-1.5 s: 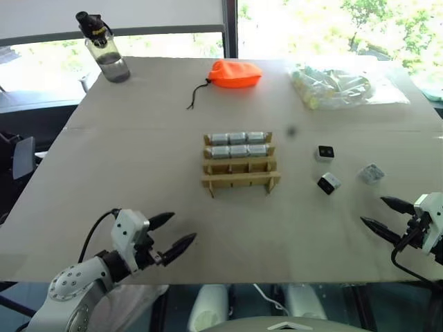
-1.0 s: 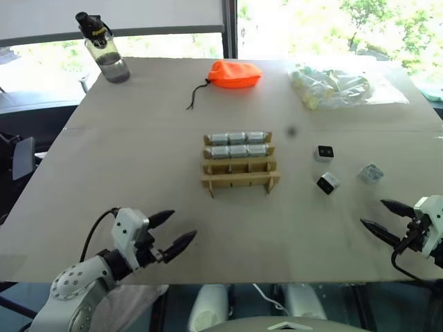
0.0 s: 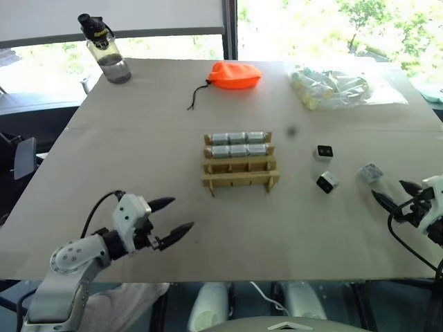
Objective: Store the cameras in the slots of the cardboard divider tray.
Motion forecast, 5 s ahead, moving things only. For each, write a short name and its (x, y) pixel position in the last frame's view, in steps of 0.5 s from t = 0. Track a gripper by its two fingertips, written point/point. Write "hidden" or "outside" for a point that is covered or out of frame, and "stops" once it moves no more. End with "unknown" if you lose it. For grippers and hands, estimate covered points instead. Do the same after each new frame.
small gray camera: (371, 174) (369, 173) (367, 173) (354, 168) (294, 148) (233, 164) (228, 172) (221, 168) (221, 167) (219, 167) (206, 159)
left gripper: (175, 199)/(194, 223) (181, 185)/(196, 214) (186, 172)/(199, 206) (190, 160)/(202, 195) (190, 138)/(206, 165) (200, 144)/(213, 172) (209, 156)/(219, 183) (218, 160)/(227, 182) (223, 160)/(225, 169) (219, 160)/(219, 170) (206, 151)/(206, 163)
right gripper: (399, 181)/(371, 190) (387, 174)/(365, 184) (375, 168)/(358, 177) (355, 159)/(343, 170) (289, 133)/(284, 154) (223, 155)/(225, 172) (217, 163)/(221, 177) (210, 161)/(216, 175) (212, 153)/(221, 174) (236, 147)/(246, 180) (322, 169)/(314, 206)

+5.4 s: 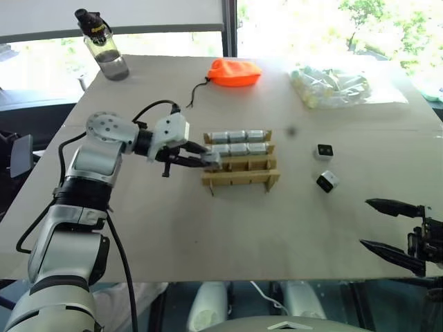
small gray camera: (211, 160) (222, 158) (223, 158) (224, 158) (225, 158) (230, 150) (224, 154) (221, 161) (220, 164) stops
left gripper: (211, 151)/(211, 164) (220, 149)/(222, 162) (221, 149)/(223, 162) (221, 149)/(224, 162) (223, 148)/(227, 161) (228, 141)/(232, 154) (221, 145)/(225, 158) (218, 151)/(222, 164) (219, 153)/(222, 171) (221, 154)/(222, 181) (214, 154)/(215, 186)
right gripper: (365, 201)/(359, 241) (374, 203)/(368, 243) (374, 200)/(367, 239) (374, 197)/(367, 237) (374, 196)/(367, 236) (374, 195)/(367, 235) (376, 195)/(368, 234) (376, 194)/(368, 233) (376, 193)/(368, 232) (376, 191)/(368, 231) (364, 187)/(351, 219)

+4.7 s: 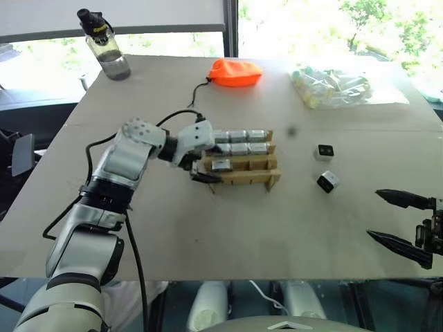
small black and silver camera: (328, 181) (328, 181) (328, 181) (319, 177) (275, 158) (240, 158) (234, 164) stops
left gripper: (223, 152)/(223, 181) (208, 156)/(209, 190) (195, 160)/(198, 198) (191, 163)/(192, 203) (179, 162)/(183, 202) (160, 167)/(170, 206) (158, 167)/(169, 205) (161, 163)/(171, 202) (174, 160)/(182, 199) (185, 158)/(190, 199) (184, 156)/(189, 196)
right gripper: (375, 192)/(366, 231) (356, 184)/(341, 210) (340, 178)/(320, 192) (323, 173)/(310, 180) (274, 152)/(264, 163) (241, 151)/(231, 164) (236, 155)/(229, 172) (247, 149)/(248, 174) (302, 131)/(295, 153) (321, 143)/(306, 149) (324, 140)/(309, 148)

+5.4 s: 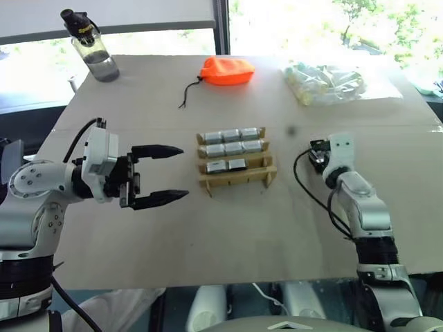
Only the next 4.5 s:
small black and silver camera: (319, 148) (282, 132) (244, 157) (236, 157) (233, 156) (244, 151) (261, 148) (265, 151) (263, 155) (261, 159)
left gripper: (184, 151)/(189, 192) (207, 129)/(216, 160) (226, 140)/(234, 169) (227, 144)/(234, 168) (231, 150)/(234, 163) (241, 144)/(246, 157) (259, 142)/(263, 153) (261, 140)/(266, 155) (256, 134)/(262, 156) (252, 129)/(258, 158)
right gripper: (323, 141)/(309, 149) (282, 122)/(278, 142) (239, 149)/(241, 165) (230, 150)/(232, 166) (231, 149)/(233, 169) (267, 146)/(263, 182) (328, 189)/(313, 221) (346, 204)/(329, 235) (349, 200)/(331, 231) (352, 196)/(334, 227)

